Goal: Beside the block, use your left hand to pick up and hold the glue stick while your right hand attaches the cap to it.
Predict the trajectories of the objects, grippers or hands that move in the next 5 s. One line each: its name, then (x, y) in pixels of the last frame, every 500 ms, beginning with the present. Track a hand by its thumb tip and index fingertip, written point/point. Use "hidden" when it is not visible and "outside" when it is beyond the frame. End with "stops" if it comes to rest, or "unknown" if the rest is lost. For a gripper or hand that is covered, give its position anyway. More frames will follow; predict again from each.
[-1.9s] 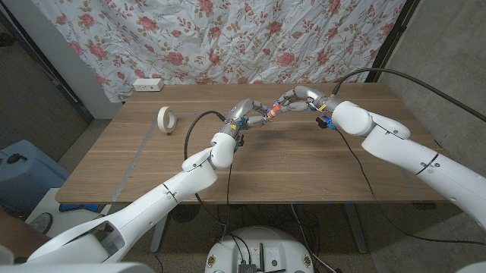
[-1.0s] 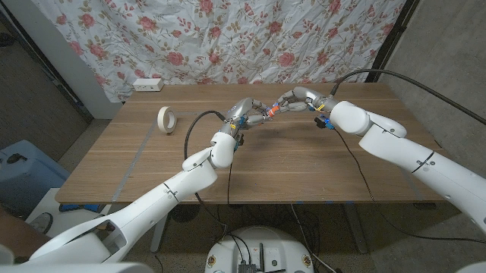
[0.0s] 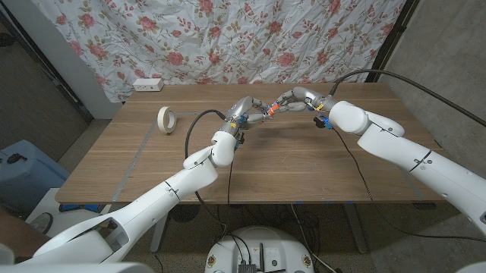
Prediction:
right hand: (276, 110)/(274, 103) (276, 109)/(274, 102) (275, 109)/(274, 100) (275, 108)/(274, 98) (274, 104)/(275, 94) (275, 100)/(277, 91) (277, 96)/(279, 89) (277, 96)/(279, 89) (277, 97)/(279, 91) (276, 100)/(279, 94) (276, 102)/(277, 97)

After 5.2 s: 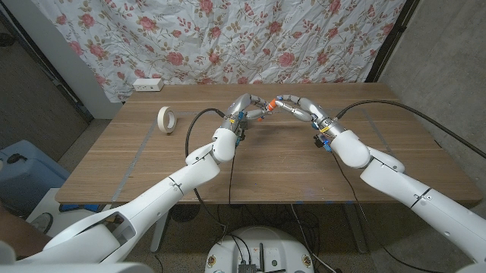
robot's right hand: (276, 99) (274, 100) (272, 101) (272, 102) (271, 103) (270, 104) (269, 105) (268, 107) (267, 108) stops

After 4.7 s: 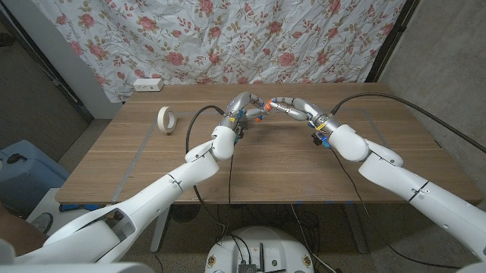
orange glue stick: (263, 112) (263, 112) (263, 112) (263, 112) (263, 112) (263, 112) (263, 113) (263, 113) (260, 115) (257, 116) (253, 117)
left hand: (267, 111)/(264, 105) (267, 111)/(264, 105) (267, 111)/(264, 105) (267, 111)/(264, 105) (267, 111)/(264, 105) (267, 112)/(264, 106) (268, 113)/(265, 106) (267, 114)/(265, 107) (264, 115)/(262, 108) (260, 116)/(258, 109) (256, 117)/(255, 111)
right hand: (271, 104)/(271, 100) (271, 103)/(271, 100) (270, 103)/(271, 99) (270, 104)/(270, 99) (271, 104)/(272, 100) (273, 103)/(274, 100) (275, 100)/(278, 98) (278, 97)/(282, 97) (283, 94)/(285, 95) (287, 91)/(287, 93) (290, 89)/(289, 93)

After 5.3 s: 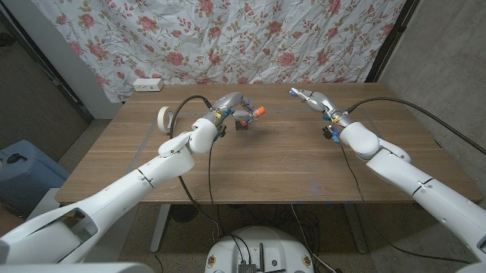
orange glue stick: (251, 118) (245, 120) (240, 122) (235, 125) (232, 130) (228, 135) (226, 141) (225, 146) (223, 149) stops
orange glue cap: (260, 111) (256, 114) (251, 117) (246, 121) (243, 128) (240, 135) (238, 140) (237, 146) (235, 149) stops
left hand: (254, 118)/(253, 111) (249, 121)/(248, 114) (244, 124)/(243, 116) (239, 127)/(238, 119) (235, 133)/(235, 125) (232, 138)/(232, 131) (230, 144)/(231, 137) (229, 150)/(229, 143) stops
right hand: (292, 89)/(290, 93) (296, 87)/(293, 92) (300, 85)/(296, 91) (304, 84)/(298, 91) (309, 84)/(301, 92) (314, 83)/(305, 93) (314, 85)/(303, 95) stops

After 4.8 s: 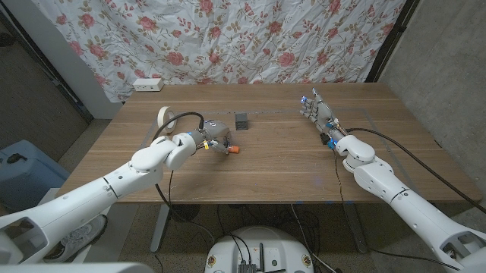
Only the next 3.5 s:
left hand: (226, 152)/(229, 146) (226, 152)/(228, 145) (224, 153)/(227, 143) (225, 151)/(226, 138) (226, 149)/(225, 133) (226, 142)/(224, 126) (226, 129)/(222, 117) (226, 122)/(220, 112)

